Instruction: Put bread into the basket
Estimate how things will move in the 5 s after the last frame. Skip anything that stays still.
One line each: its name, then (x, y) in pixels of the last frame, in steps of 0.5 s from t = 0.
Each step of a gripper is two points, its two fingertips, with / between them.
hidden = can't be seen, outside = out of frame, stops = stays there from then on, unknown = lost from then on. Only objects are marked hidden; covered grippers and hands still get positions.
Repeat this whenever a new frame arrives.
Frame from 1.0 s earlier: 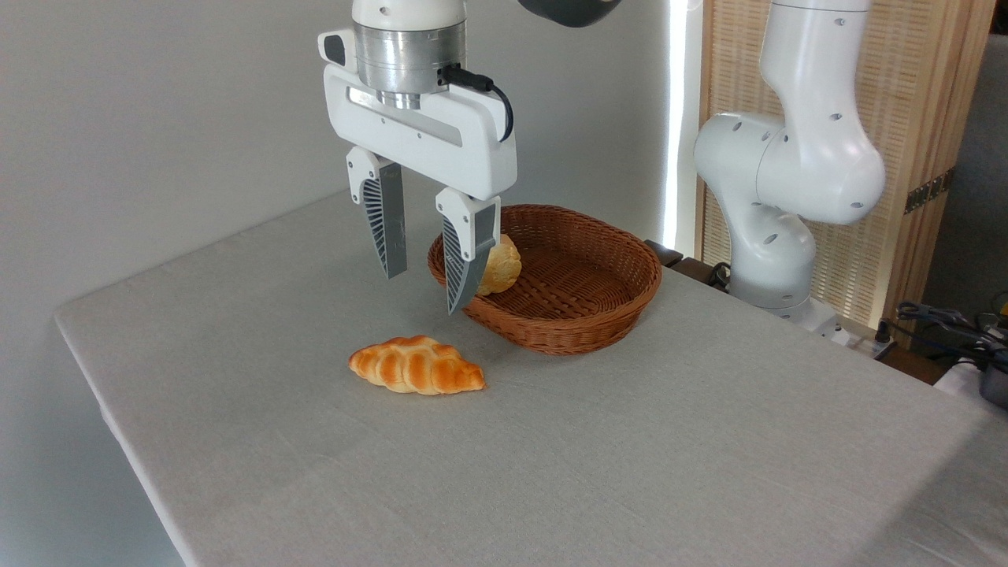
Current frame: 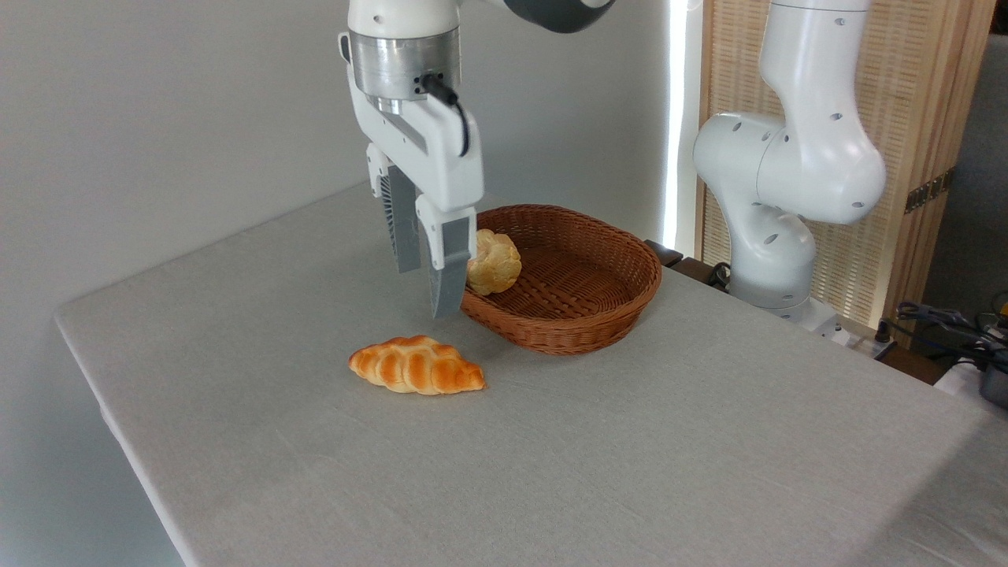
orange striped croissant: (416, 365) (416, 365) (416, 365) (416, 362) (416, 361) (416, 361) (413, 350) (418, 300) (490, 247) (524, 248) (545, 303)
robot gripper: (406, 273)/(443, 318) (413, 293)/(409, 339) (439, 335)/(425, 381) (441, 342)/(429, 388) (442, 350)/(432, 389) (440, 358)/(434, 381) (435, 348)/(430, 366) (438, 293)/(433, 310) (506, 240)/(504, 255) (535, 225)/(530, 247) (527, 217)/(518, 264)

